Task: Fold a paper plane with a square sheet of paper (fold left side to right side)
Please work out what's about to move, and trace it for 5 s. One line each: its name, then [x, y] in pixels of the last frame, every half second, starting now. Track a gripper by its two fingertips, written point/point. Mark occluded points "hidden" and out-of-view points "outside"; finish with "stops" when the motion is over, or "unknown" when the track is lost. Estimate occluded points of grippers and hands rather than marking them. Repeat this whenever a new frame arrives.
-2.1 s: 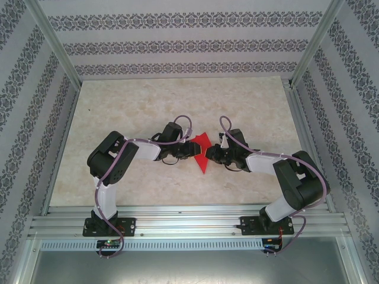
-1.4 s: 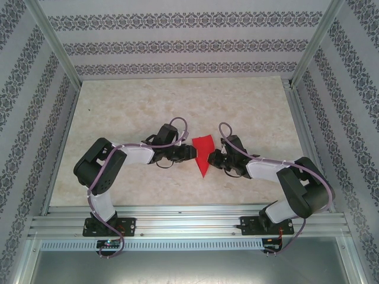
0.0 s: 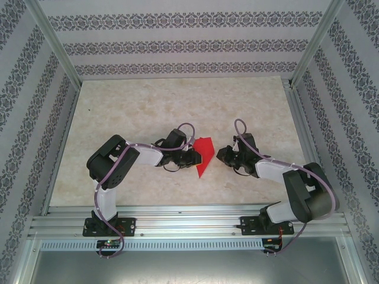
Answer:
red folded paper: [203, 154] [203, 154] [201, 153] [199, 153] [197, 154] [194, 153] stops
robot's left gripper: [200, 163]/[202, 163] [200, 163]/[202, 162] [197, 161]/[202, 159] [195, 161]/[200, 159] [195, 164]/[198, 163] [193, 160]/[198, 159] [186, 155]/[192, 153] [183, 156]/[188, 155] [184, 160]/[186, 159] stops
robot's right gripper: [217, 155]/[218, 156] [210, 160]/[212, 160] [210, 158]/[211, 159] [209, 160]/[210, 161] [203, 156]/[204, 157] [201, 157]/[202, 158] [201, 157]/[202, 158] [201, 157]/[202, 158] [198, 158]/[199, 159] [203, 156]/[205, 157] [199, 157]/[200, 158]

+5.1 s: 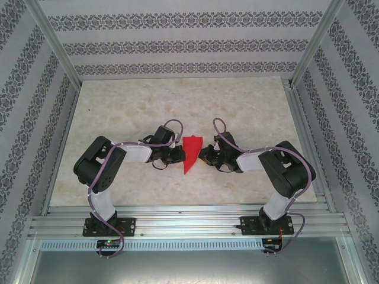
red folded paper: [191, 151] [189, 151] [189, 151] [189, 151] [189, 151] [189, 151] [187, 150] [182, 149] stops
robot's left gripper: [185, 159]/[185, 159] [185, 159]/[185, 159] [185, 159]/[185, 159] [185, 159]/[186, 159] [185, 159]/[186, 159] [185, 159]/[186, 159] [184, 159]/[186, 159] [175, 159]/[178, 158] stops
robot's right gripper: [198, 156]/[199, 157] [192, 152]/[193, 153] [191, 153]/[192, 154] [191, 152]/[194, 154] [190, 151]/[193, 154] [188, 152]/[191, 154] [188, 152]/[191, 155] [187, 152]/[190, 154] [187, 152]/[190, 154] [182, 152]/[185, 154] [179, 151]/[183, 154]

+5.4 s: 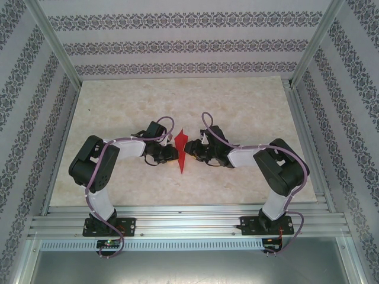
robot's left gripper: [175, 160]/[178, 159] [175, 160]/[180, 158] [168, 152]/[178, 150] [177, 146]/[186, 143] [177, 149]/[186, 145] [175, 151]/[184, 144] [179, 151]/[189, 144] [179, 152]/[186, 147] [181, 149]/[182, 149] stops

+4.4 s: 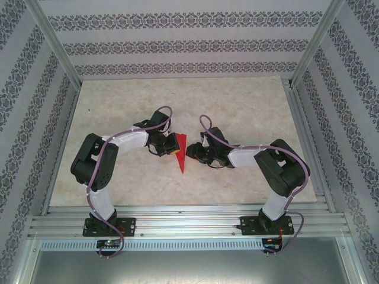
robot's right gripper: [186, 154]/[190, 157] [186, 154]/[191, 157] [179, 159]/[186, 158] [183, 164]/[190, 162] [182, 164]/[187, 163] [182, 165]/[185, 165] [185, 165]/[186, 165] [185, 166]/[187, 165] [187, 168]/[187, 168] [184, 165]/[189, 163] [185, 163]/[188, 162]

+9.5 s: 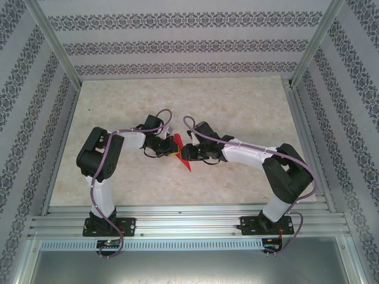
robot's left gripper: [178, 152]/[179, 152] [179, 151]/[179, 151] [179, 151]/[179, 151] [179, 151]/[179, 151] [179, 151]/[180, 151] [179, 151]/[180, 151] [180, 150]/[180, 150] [180, 150]/[180, 149] [180, 150]/[180, 149] [171, 146]/[173, 145] [178, 138]/[179, 138]
robot's right gripper: [182, 156]/[187, 156] [181, 160]/[184, 160] [182, 162]/[185, 163] [183, 164]/[186, 164] [184, 164]/[187, 165] [184, 168]/[187, 169] [186, 165]/[189, 166] [182, 161]/[186, 162] [185, 163]/[188, 164] stops

